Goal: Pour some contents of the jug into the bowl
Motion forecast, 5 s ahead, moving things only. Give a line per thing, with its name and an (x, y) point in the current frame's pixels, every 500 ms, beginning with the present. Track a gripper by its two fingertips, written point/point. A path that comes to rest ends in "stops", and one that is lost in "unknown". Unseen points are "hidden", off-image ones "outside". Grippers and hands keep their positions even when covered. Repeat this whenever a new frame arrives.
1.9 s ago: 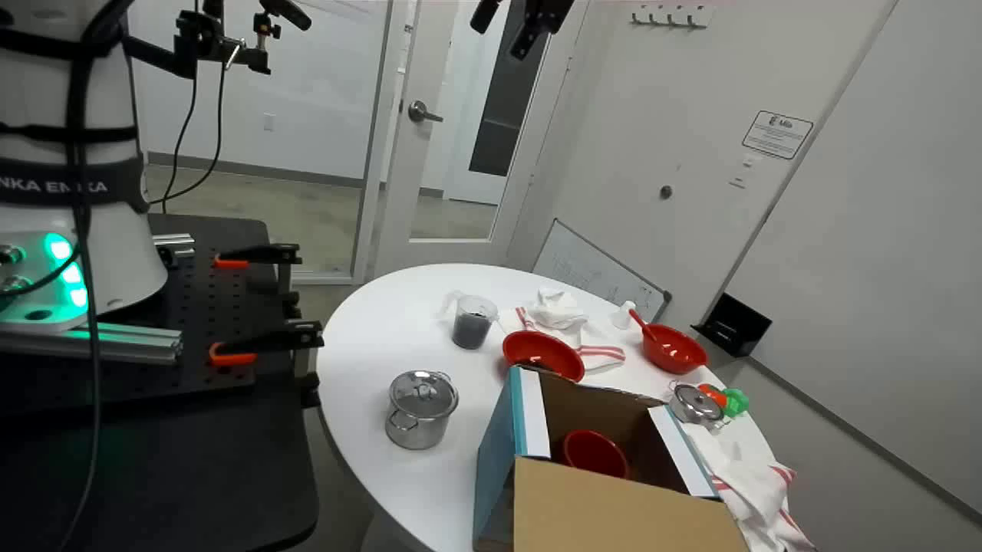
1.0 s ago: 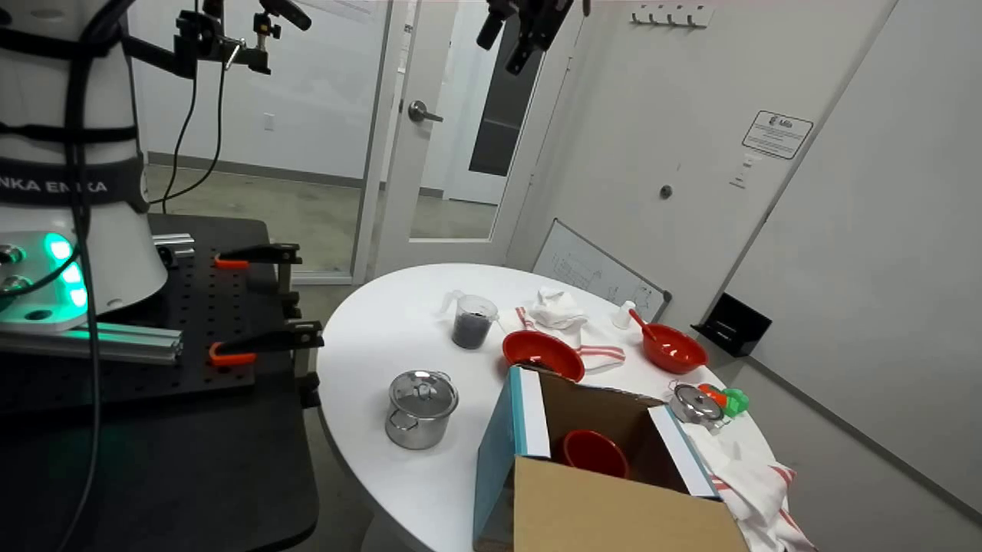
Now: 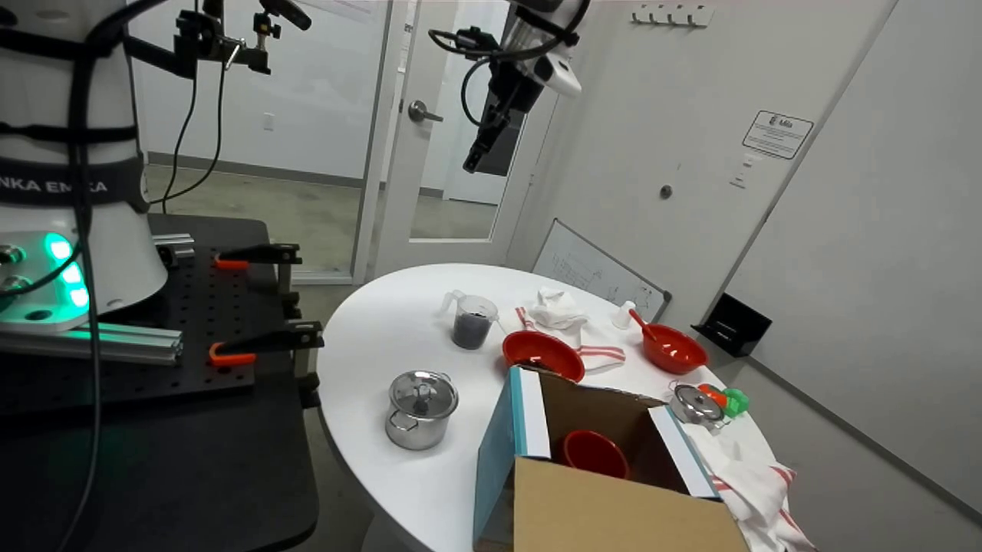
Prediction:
gripper: (470, 172)/(475, 158) (469, 206)/(479, 195) (465, 208)/(477, 200) (459, 239)/(481, 237) (473, 263)/(490, 260) (470, 284)/(486, 281) (458, 292)/(476, 291) (449, 287)/(468, 288) (450, 288)/(469, 288) (449, 292)/(463, 292) (451, 294)/(457, 294)

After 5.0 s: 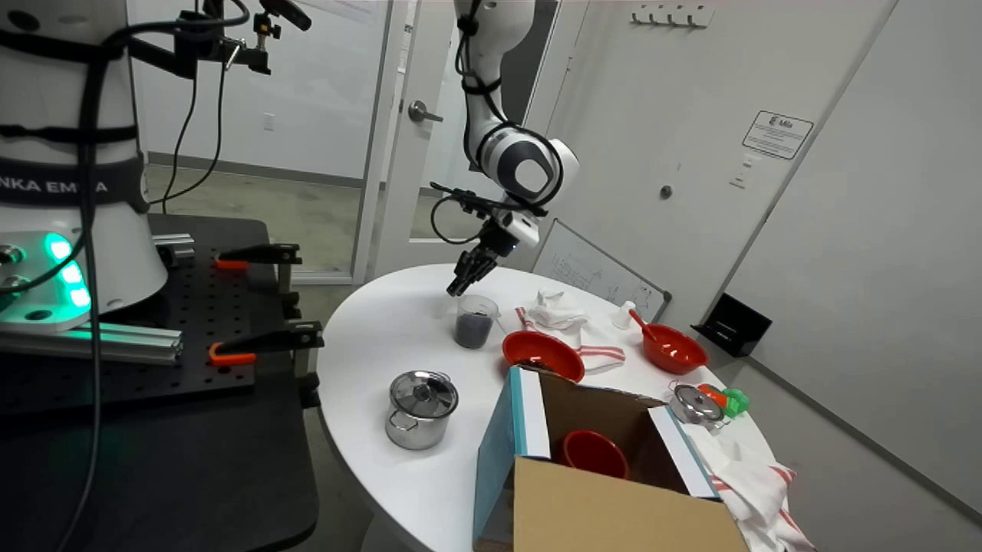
gripper: (451, 294)/(457, 294) (450, 294)/(462, 294) (451, 290)/(471, 290) (450, 293)/(470, 292) (450, 301)/(470, 298) (451, 307)/(460, 304) (455, 306)/(456, 306) (453, 306)/(459, 305) (450, 302)/(467, 298) (452, 288)/(471, 284) (449, 280)/(471, 279)

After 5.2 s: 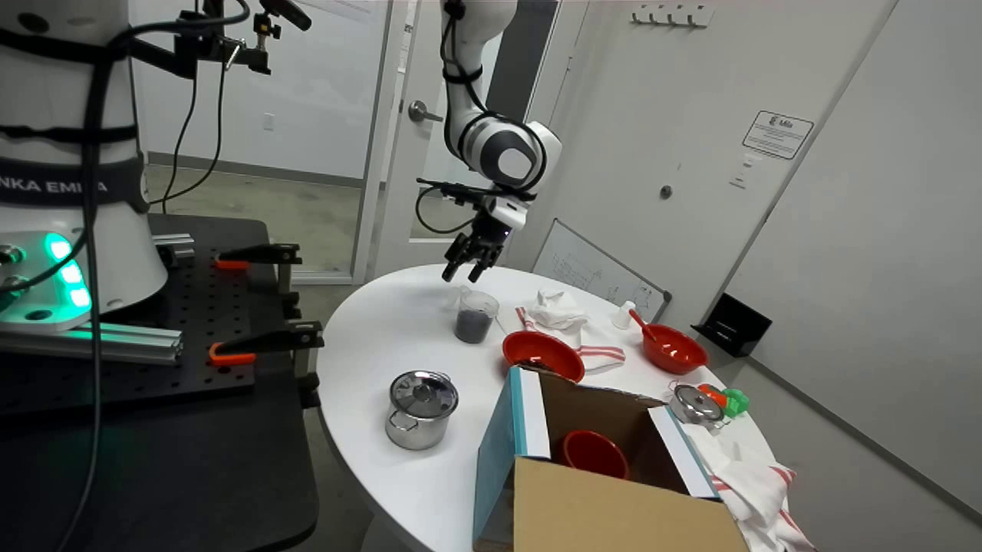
clear plastic jug with dark contents: (474, 316) (474, 316) (475, 315) (485, 310) (500, 302) (522, 281) (535, 270) (513, 264) (502, 270) (507, 280) (519, 289)
gripper: (447, 280)/(471, 281) (445, 287)/(466, 288) (449, 290)/(457, 290) (451, 290)/(457, 290) (470, 280)/(477, 280) (494, 258)/(501, 257) (512, 242)/(519, 239) (491, 233)/(497, 231) (479, 237)/(486, 236) (482, 244)/(489, 243) (506, 259)/(513, 258)

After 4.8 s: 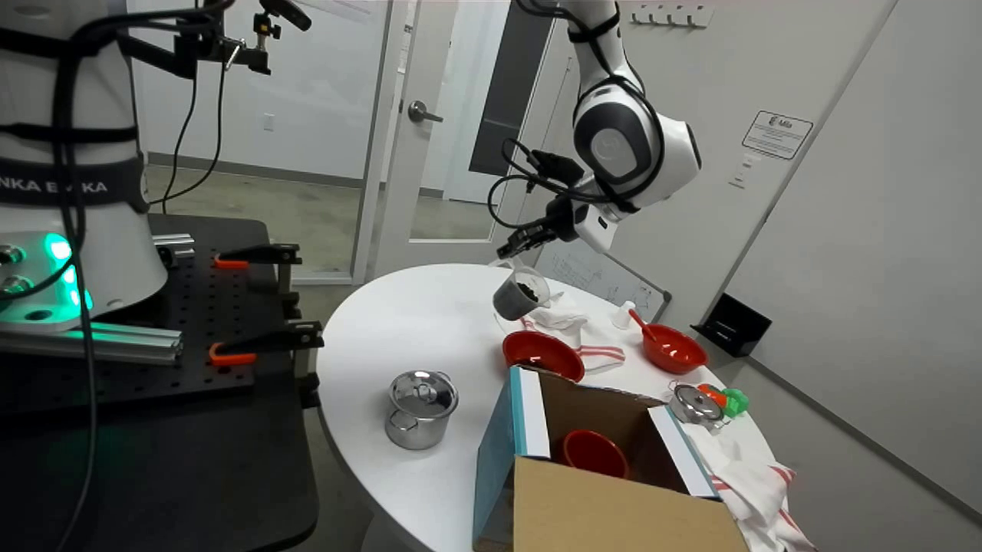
clear plastic jug with dark contents: (519, 291) (520, 287) (521, 282) (522, 278) (522, 280) (536, 279) (538, 276) (541, 269) (542, 263) (543, 259) (543, 255)
gripper: (498, 257)/(505, 256) (511, 254)/(518, 253) (513, 247)/(520, 247) (517, 239)/(525, 240) (516, 243)/(524, 243) (534, 241)/(542, 242) (542, 236)/(551, 238) (544, 230)/(553, 232) (550, 225)/(559, 227) (550, 220)/(559, 222) (552, 216)/(561, 218)

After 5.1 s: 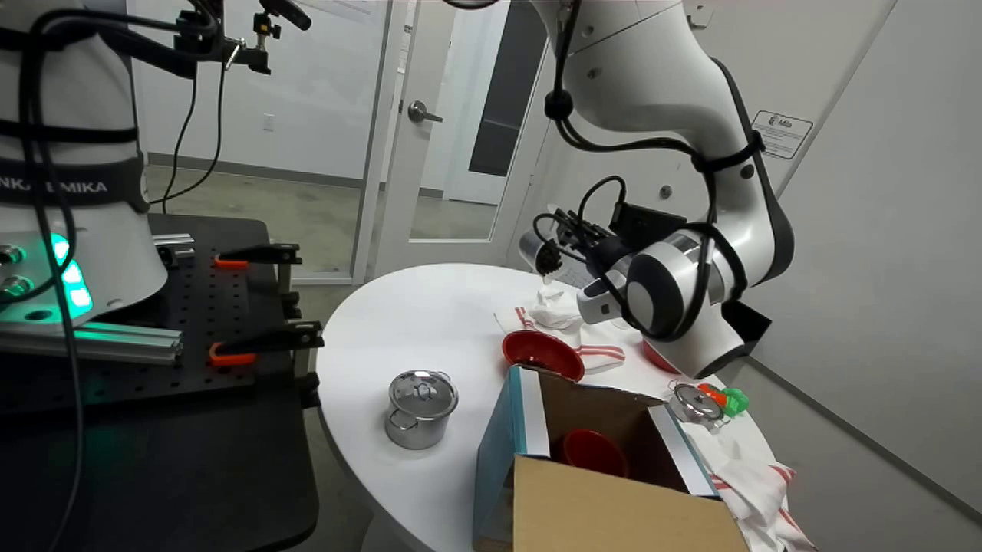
clear plastic jug with dark contents: (543, 255) (547, 251) (546, 250) (545, 248) (539, 253) (540, 272) (525, 284) (508, 291) (501, 303) (496, 313) (495, 315)
gripper: (552, 215)/(562, 217) (559, 212)/(568, 214) (559, 212)/(569, 214) (555, 210)/(565, 212) (544, 215)/(553, 217) (537, 235)/(546, 237) (521, 251)/(529, 253) (497, 253)/(505, 255) (490, 273)/(497, 275) (481, 282)/(488, 285) (480, 284)/(488, 287)

